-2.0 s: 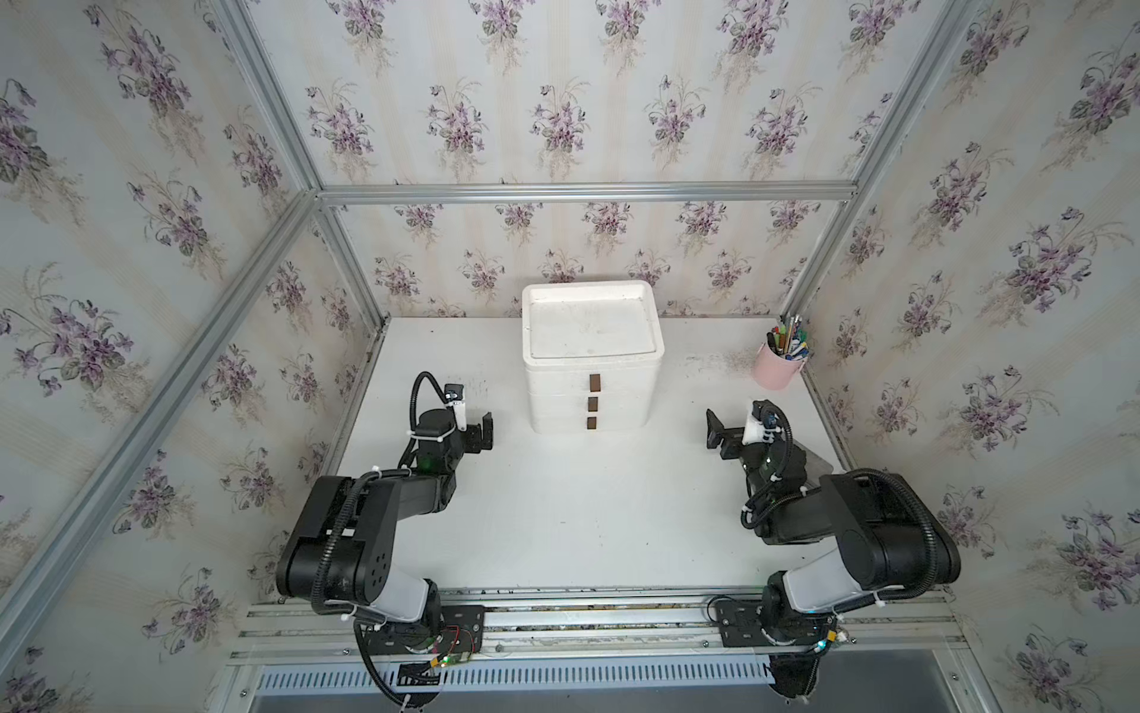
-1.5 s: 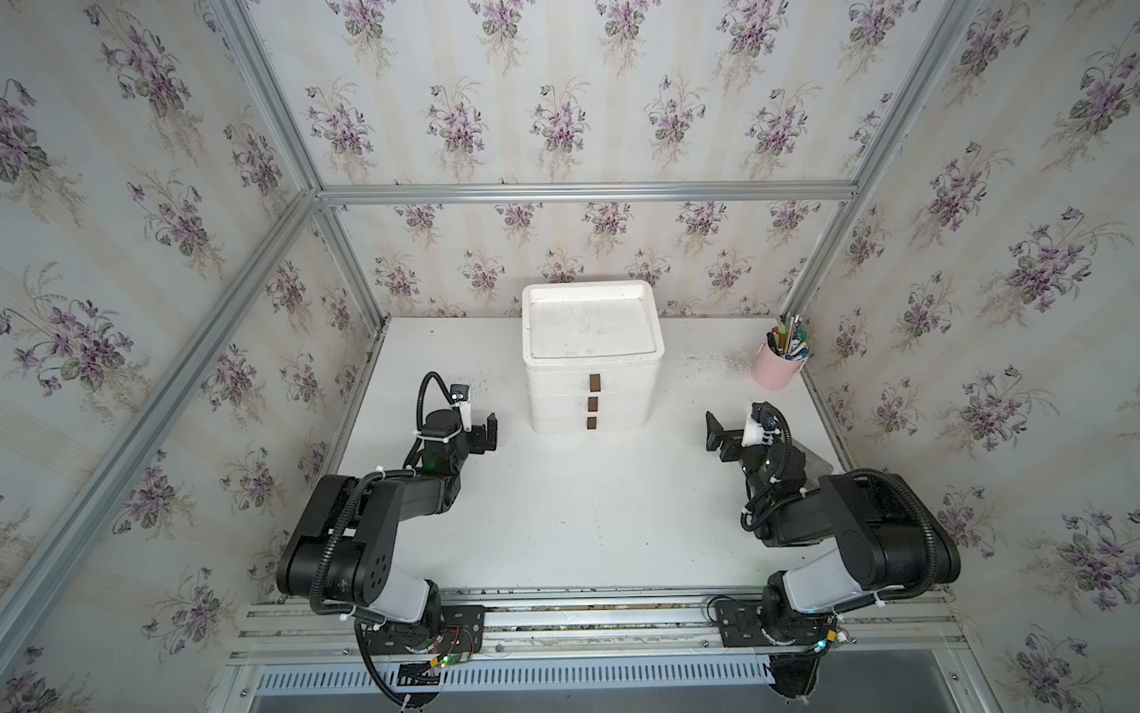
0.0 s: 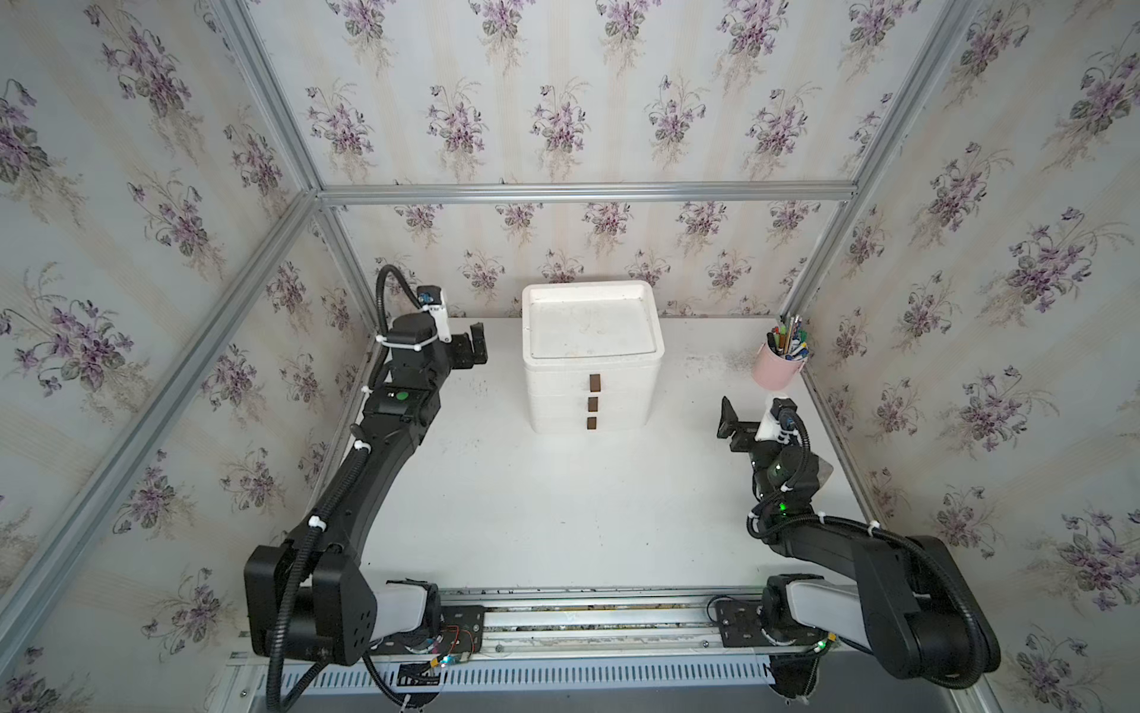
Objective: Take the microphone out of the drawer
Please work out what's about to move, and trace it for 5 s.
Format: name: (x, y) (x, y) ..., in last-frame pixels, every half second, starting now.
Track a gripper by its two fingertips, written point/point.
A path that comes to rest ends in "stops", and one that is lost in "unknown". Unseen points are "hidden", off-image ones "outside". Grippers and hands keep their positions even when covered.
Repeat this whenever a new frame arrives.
white plastic drawer cabinet: (591, 355) (591, 355) (595, 356) (602, 369) (574, 389) (572, 389) (572, 389) (568, 386) (561, 381) stops
white drawer with brown handle: (593, 360) (593, 360) (597, 362) (613, 373) (586, 394) (584, 394) (584, 394) (579, 391) (571, 386) stops
left gripper: (479, 323)/(433, 323) (547, 294)/(517, 285) (563, 292)/(538, 285) (570, 332)/(547, 319) (545, 355)/(527, 340) (541, 326)/(522, 314) (565, 337)/(545, 323) (554, 344)/(543, 330) (541, 337)/(536, 325) stops
right gripper: (725, 397)/(769, 396) (695, 397)/(739, 392) (666, 383)/(702, 376) (655, 364)/(684, 353) (618, 349)/(643, 337) (641, 376)/(668, 362) (648, 421)/(670, 410) (621, 410)/(640, 400) (600, 409)/(617, 397) (600, 410)/(611, 401) (591, 406)/(598, 399)

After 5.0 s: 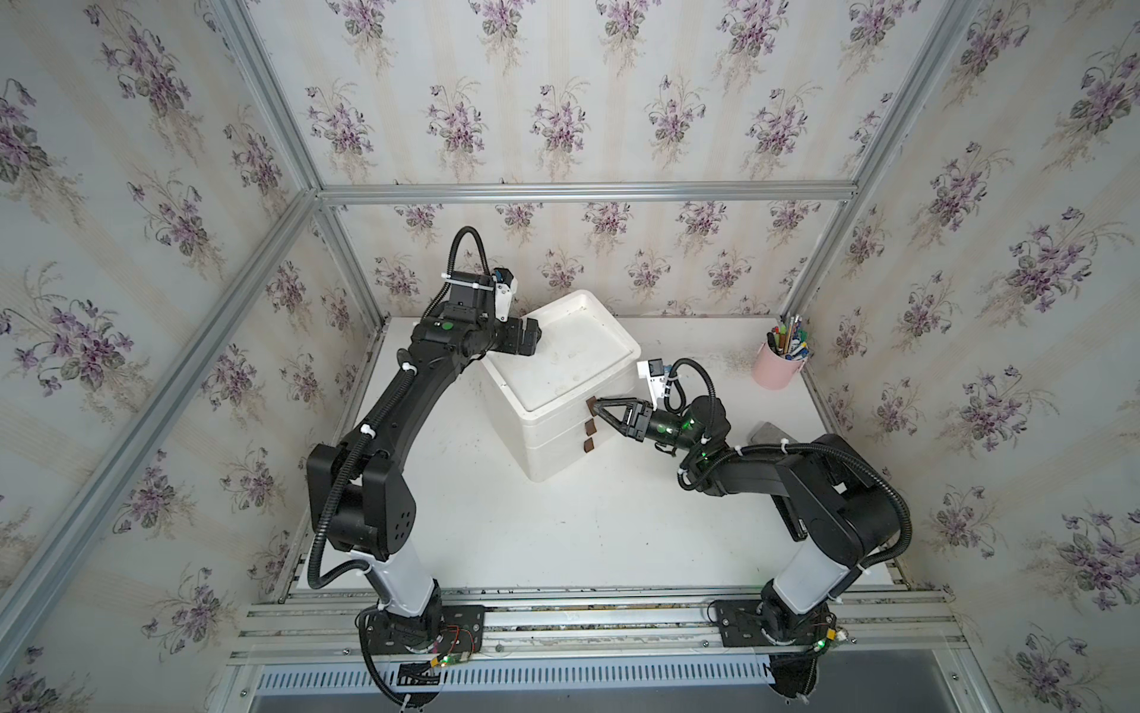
white drawer with brown handle: (570, 385) (572, 387) (572, 387) (572, 387) (573, 388) (585, 402) (601, 417) (609, 423) (614, 426) stops
blue microphone with pale band: hidden hidden hidden hidden hidden (578, 400) (597, 414) (607, 423) (612, 427) stops
plain blue microphone: hidden hidden hidden hidden hidden hidden (578, 407) (588, 414) (593, 418) stops
left gripper: (541, 333)/(534, 321) (543, 333)/(536, 321) (543, 333)/(536, 321) (543, 334)/(536, 321) (543, 335)/(536, 323) (543, 335)/(536, 323) (544, 337)/(538, 325) (546, 338)/(539, 326) (544, 337)/(537, 325) (541, 336)/(534, 323) (561, 351)/(550, 338)
right gripper: (591, 406)/(598, 399) (584, 414)/(593, 406) (598, 403)/(604, 398) (595, 406)/(600, 400) (596, 409)/(599, 404) (611, 422)/(614, 418) (635, 439)/(639, 436) (648, 451)/(651, 445) (653, 455)/(657, 449) (657, 457)/(661, 452) (668, 446)/(676, 440)

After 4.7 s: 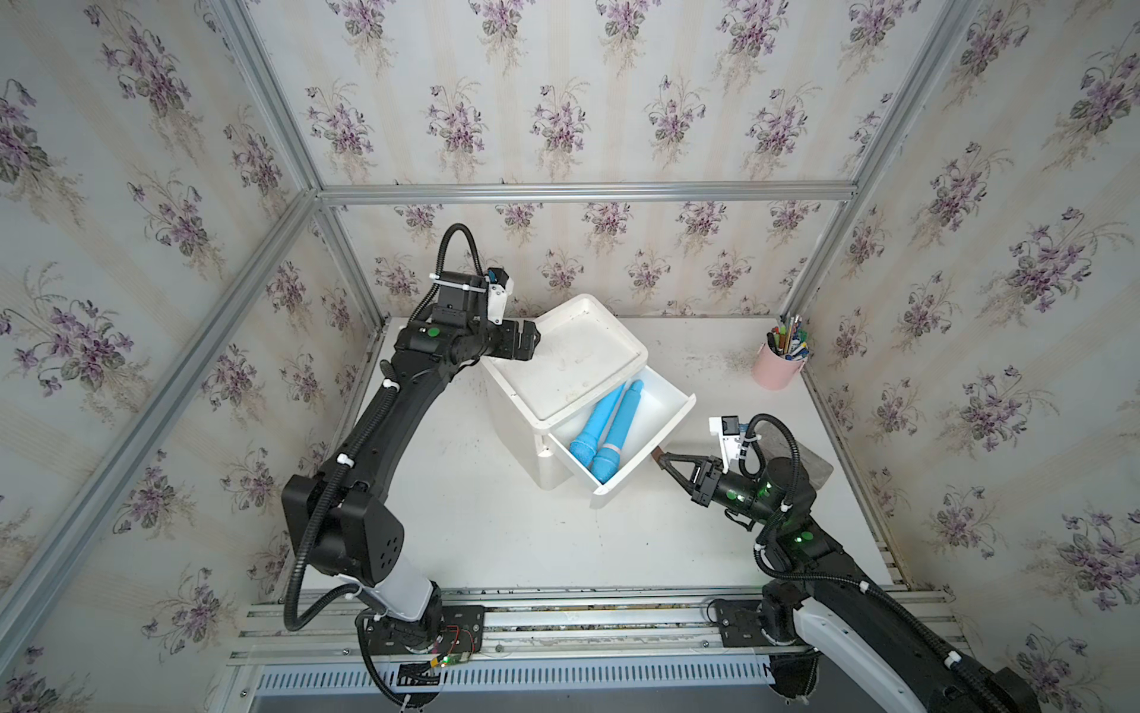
left gripper: (540, 335)/(533, 323) (575, 362)/(562, 348) (610, 389)/(592, 374) (645, 415)/(622, 399) (651, 420)/(626, 403) (654, 423)/(626, 406) (649, 424)/(621, 408) (646, 424)/(617, 408) (642, 425)/(612, 409) stops
right gripper: (659, 458)/(663, 453) (675, 437)/(685, 432) (690, 417)/(707, 411) (705, 396)/(729, 390) (708, 398)/(731, 395) (708, 400)/(730, 399) (703, 403)/(727, 401) (690, 407)/(722, 397) (684, 410)/(716, 397) (678, 414)/(710, 398) (674, 414)/(707, 399)

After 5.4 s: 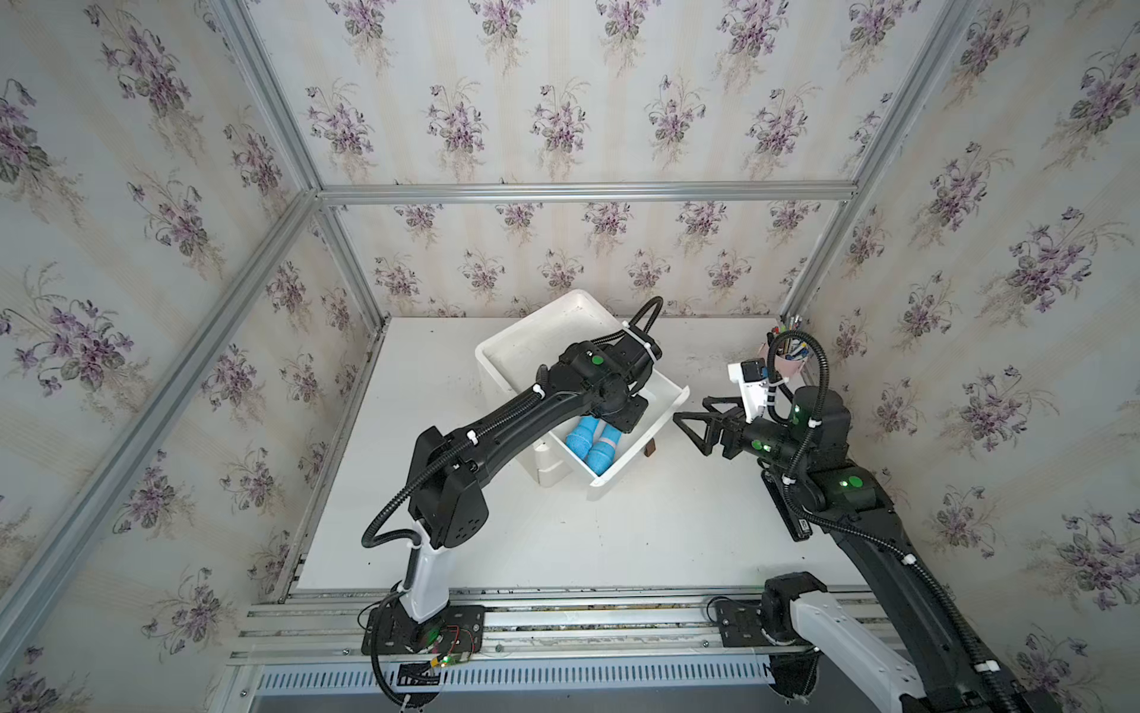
blue microphone with pale band: (615, 424) (611, 424) (613, 424) (616, 423) (623, 416) (618, 415) (616, 409) (610, 402) (601, 395) (579, 392) (550, 390)
left gripper: (631, 426)/(604, 412) (629, 424)/(604, 409) (629, 421)/(606, 406) (631, 420)/(610, 406) (638, 416)/(616, 402) (634, 415)/(612, 401) (630, 411)/(608, 397) (624, 405)/(603, 391) (615, 399)/(594, 385) (592, 396)/(570, 383) (563, 395)/(541, 384)

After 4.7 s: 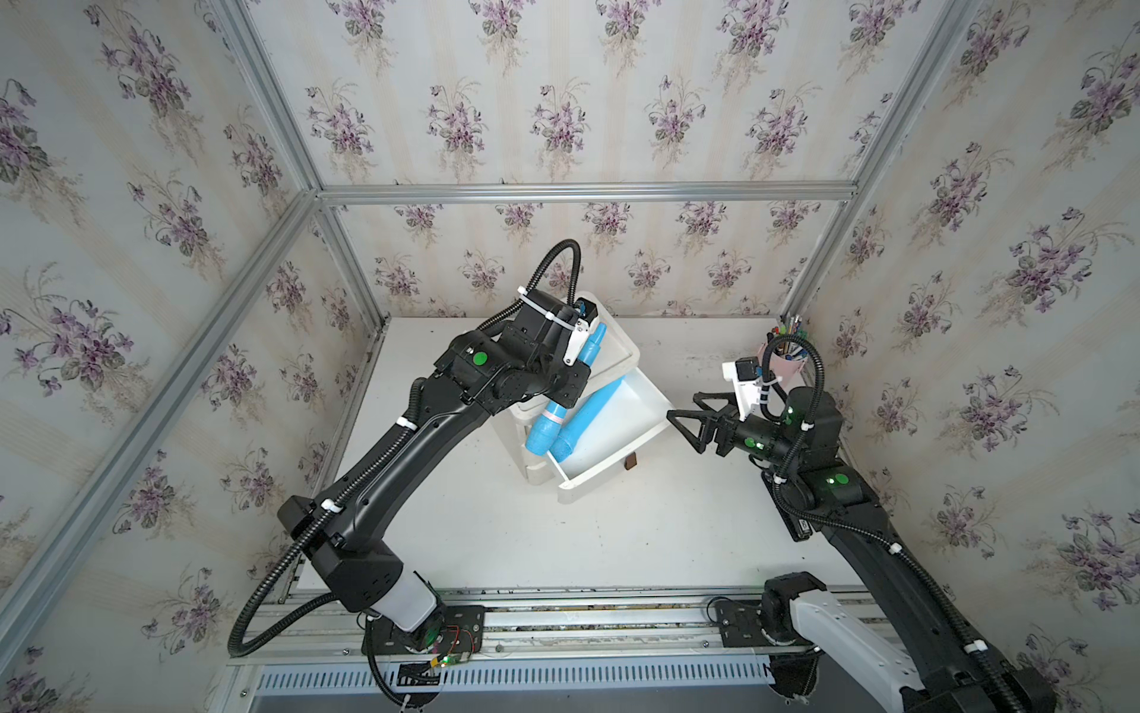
blue microphone with pale band: (566, 390) (540, 390) (504, 395) (467, 409) (453, 433) (458, 453) (464, 463) (467, 471) (468, 477) stops
left gripper: (579, 396)/(558, 383) (552, 394)/(530, 384) (517, 395)/(492, 388) (481, 400)/(453, 399) (466, 415)/(437, 420) (469, 431)/(441, 439) (473, 440)/(446, 449) (476, 446)/(449, 457) (477, 452)/(451, 462) stops

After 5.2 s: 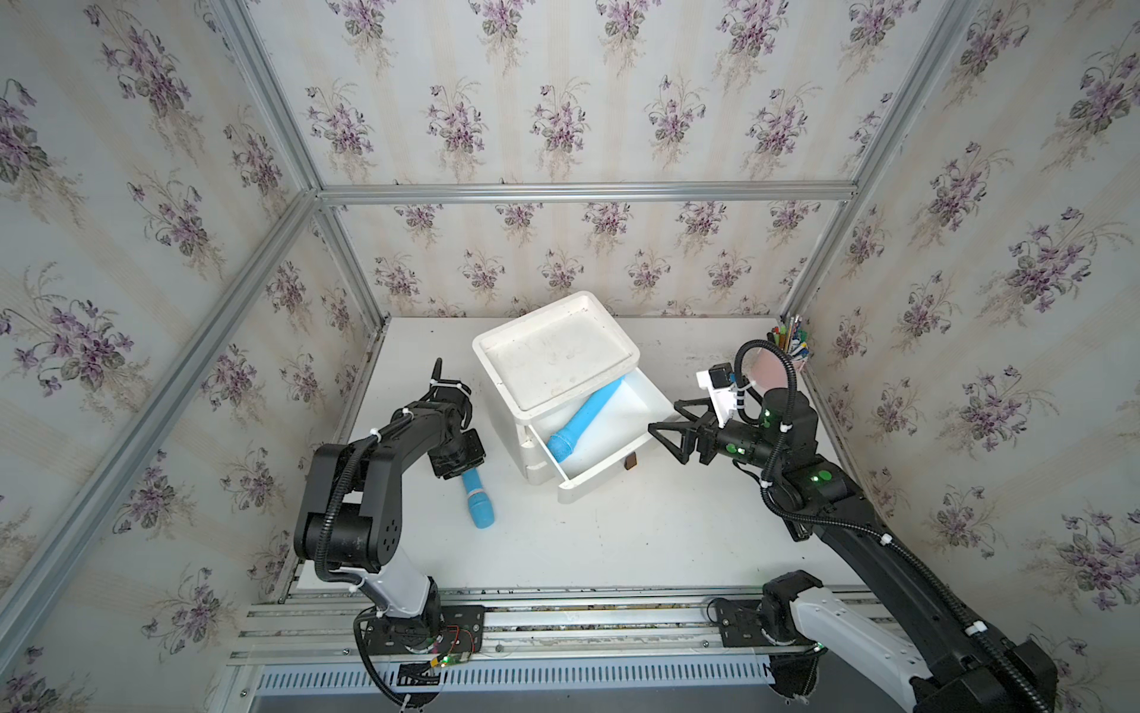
blue microphone with pale band: (472, 483) (465, 485) (463, 487) (461, 487) (456, 487) (446, 489) (433, 493) (419, 496) (406, 501) (406, 504) (427, 504)
left gripper: (483, 460)/(454, 471) (488, 453)/(436, 478) (492, 442)/(431, 474) (490, 428)/(426, 462) (483, 408)/(424, 433) (493, 384)/(461, 380) (488, 383)/(469, 361) (459, 409)/(429, 405) (436, 434)/(379, 483) (435, 446)/(385, 499) (445, 453)/(403, 494)

